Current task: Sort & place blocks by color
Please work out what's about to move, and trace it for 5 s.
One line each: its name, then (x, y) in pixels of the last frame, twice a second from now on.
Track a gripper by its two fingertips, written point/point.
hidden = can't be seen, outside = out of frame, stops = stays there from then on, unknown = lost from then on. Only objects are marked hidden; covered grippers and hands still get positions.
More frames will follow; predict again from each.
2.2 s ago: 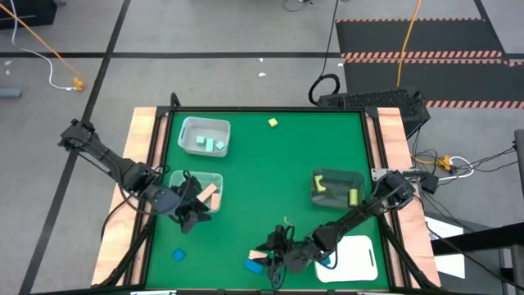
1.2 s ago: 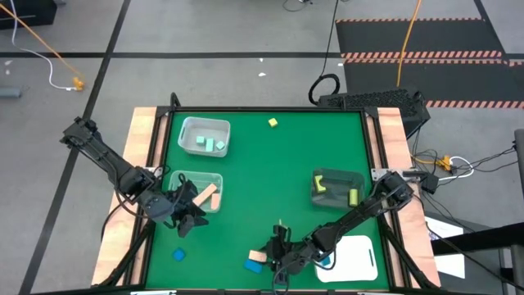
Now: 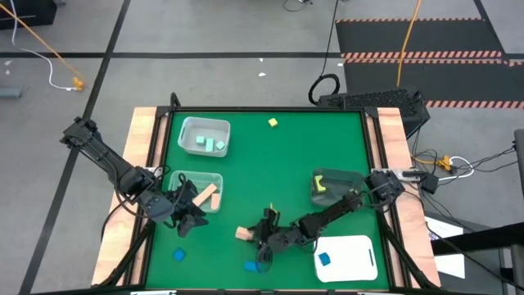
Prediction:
pink rectangular block: (245, 234) (242, 231) (241, 230) (242, 226) (246, 203) (245, 187) (244, 185) (245, 183) (239, 181) (221, 182) (202, 190)
robot's left gripper: (206, 215)/(208, 223) (207, 212)/(210, 219) (210, 207)/(213, 214) (213, 199)/(218, 205) (220, 192)/(224, 197) (231, 179)/(235, 187) (246, 187)/(252, 194) (251, 186)/(253, 189) (250, 184)/(253, 186) (217, 184)/(222, 186) (192, 189)/(199, 191)
robot's right gripper: (247, 239)/(249, 230) (245, 237)/(247, 225) (245, 235)/(245, 222) (247, 228)/(247, 223) (254, 201)/(254, 195) (250, 189)/(251, 182) (249, 184)/(250, 178) (251, 186)/(252, 180) (259, 198)/(261, 179) (280, 193)/(285, 176) (284, 171)/(294, 157)

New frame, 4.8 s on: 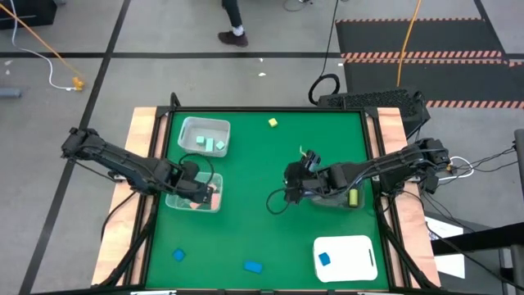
pink rectangular block: (207, 188) (193, 194) (185, 193) stops
yellow cube: (273, 122) (273, 122) (273, 122) (273, 122) hidden hidden hidden hidden hidden (268, 96) (274, 120)
robot's left gripper: (194, 190)/(200, 192) (191, 187)/(201, 190) (200, 166)/(210, 168) (204, 123)/(213, 126) (202, 96)/(210, 99) (195, 91)/(204, 93) (193, 89)/(201, 90) (191, 88)/(199, 89) (191, 88)/(200, 90) (196, 94)/(203, 96) (224, 124)/(226, 127)
robot's right gripper: (284, 179)/(293, 164) (285, 152)/(296, 140) (275, 123)/(286, 116) (275, 114)/(285, 109) (267, 115)/(278, 111) (269, 119)/(280, 115) (268, 122)/(277, 116) (274, 126)/(277, 124) (271, 117)/(275, 115) (266, 99)/(268, 95) (272, 123)/(274, 118)

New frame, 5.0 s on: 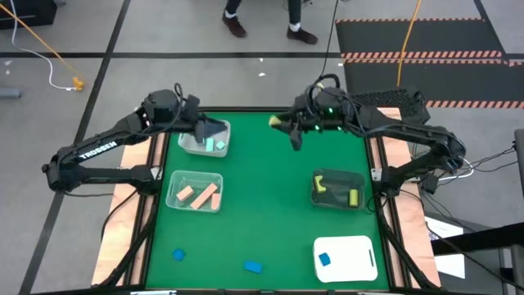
yellow cube: (274, 120) (303, 172) hidden hidden (332, 200) stops
robot's left gripper: (224, 124)/(226, 127) (228, 148)/(230, 152) (205, 201)/(211, 206) (183, 235)/(190, 241) (172, 246)/(174, 257) (177, 246)/(169, 257) (185, 247)/(176, 257) (185, 249)/(176, 259) (186, 253)/(185, 255) (193, 252)/(193, 253) (184, 254)/(181, 263)
robot's right gripper: (272, 123)/(274, 118) (300, 174)/(302, 171) (334, 195)/(338, 192) (335, 194)/(344, 187) (334, 195)/(345, 184) (331, 195)/(342, 185) stops

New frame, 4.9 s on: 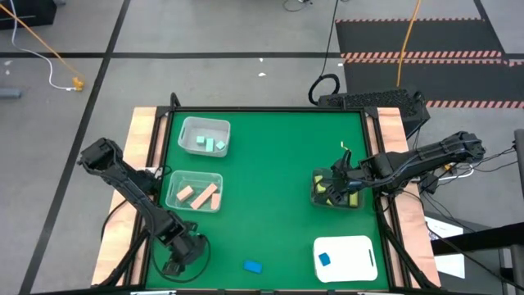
blue cube: hidden hidden hidden hidden hidden hidden hidden hidden hidden (236, 192) (243, 181)
robot's left gripper: (187, 254)/(185, 262) (178, 251)/(173, 260) (176, 247)/(171, 255) (174, 245)/(169, 253) (180, 250)/(174, 257) (177, 249)/(172, 256) (177, 245)/(172, 253) (174, 244)/(171, 248) (183, 238)/(181, 243) (219, 216)/(219, 221) (254, 167)/(255, 172)
robot's right gripper: (328, 195)/(339, 186) (327, 191)/(339, 182) (327, 191)/(338, 182) (327, 191)/(338, 182) (327, 191)/(338, 182) (327, 189)/(338, 180) (327, 189)/(338, 180) (327, 189)/(338, 180) (325, 190)/(336, 181) (301, 192)/(306, 179) (289, 167)/(294, 153)

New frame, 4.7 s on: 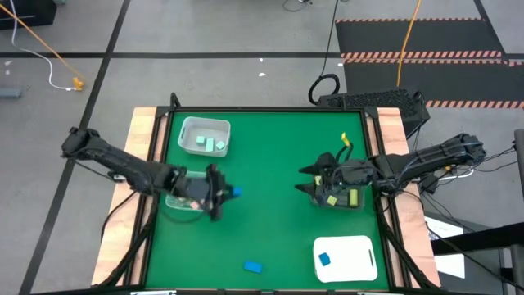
blue cube: (236, 192) (248, 174) (258, 161) (260, 163) (261, 160) (261, 155) (260, 147) (258, 140) (258, 137) stops
robot's left gripper: (236, 191)/(237, 197) (259, 162)/(260, 167) (262, 164)/(262, 169) (263, 168)/(264, 171) (263, 159)/(264, 163) (263, 153)/(264, 158) (261, 143)/(263, 149) (259, 135)/(261, 141) (259, 133)/(261, 139) stops
robot's right gripper: (295, 186)/(299, 172) (283, 165)/(288, 151) (270, 168)/(270, 156) (266, 167)/(266, 160) (266, 164)/(266, 159) (266, 160)/(265, 157) (263, 147)/(263, 148) (264, 139)/(264, 139) (261, 133)/(262, 134) (259, 131)/(261, 131) (248, 134)/(250, 134)

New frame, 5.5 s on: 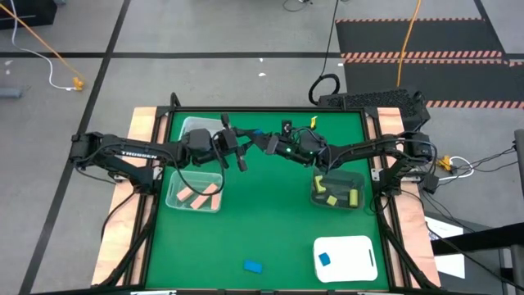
robot's left gripper: (259, 131)/(261, 137) (258, 131)/(260, 137) (255, 121)/(258, 126) (255, 122)/(258, 127) (256, 123)/(258, 128) (258, 127)/(261, 133) (260, 126)/(262, 132) (262, 134)/(263, 140) (261, 138)/(262, 144) (260, 136)/(262, 143) (257, 128)/(261, 140)
robot's right gripper: (247, 132)/(249, 132) (249, 127)/(251, 127) (249, 126)/(250, 126) (249, 125)/(250, 125) (249, 124)/(250, 124) (248, 124)/(249, 125) (248, 129)/(247, 129) (251, 137)/(249, 138) (250, 141)/(249, 142) (250, 141)/(250, 142) (257, 135)/(257, 137)

